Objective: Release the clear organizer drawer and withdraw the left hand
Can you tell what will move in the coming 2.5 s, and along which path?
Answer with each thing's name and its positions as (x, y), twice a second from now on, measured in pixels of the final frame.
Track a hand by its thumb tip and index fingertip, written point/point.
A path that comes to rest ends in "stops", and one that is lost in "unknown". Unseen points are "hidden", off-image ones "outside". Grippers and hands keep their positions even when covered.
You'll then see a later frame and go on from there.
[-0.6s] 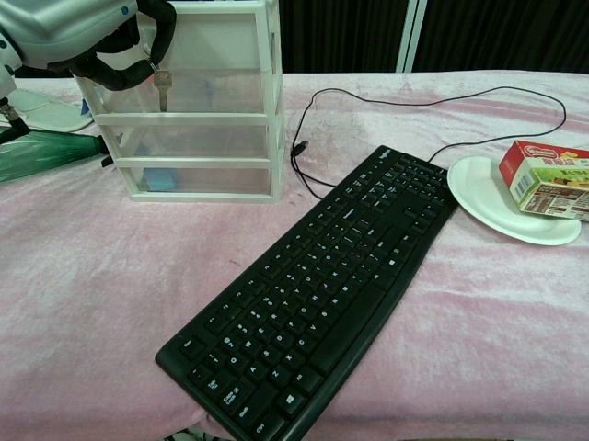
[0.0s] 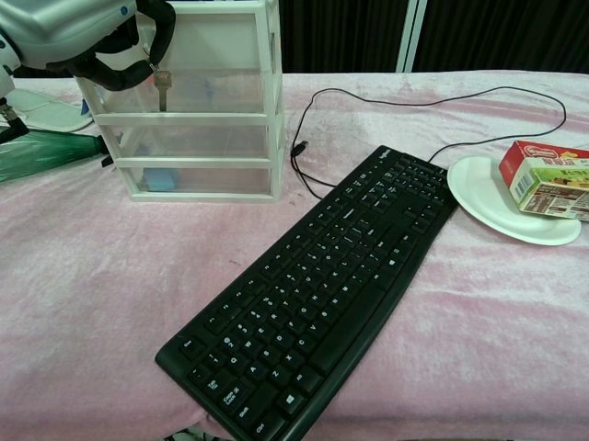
left robot hand: (149, 67)/(154, 62) (150, 70)/(155, 63) (146, 74)/(150, 66) (139, 81)/(144, 68) (120, 86)/(132, 60) (68, 89)/(87, 40)

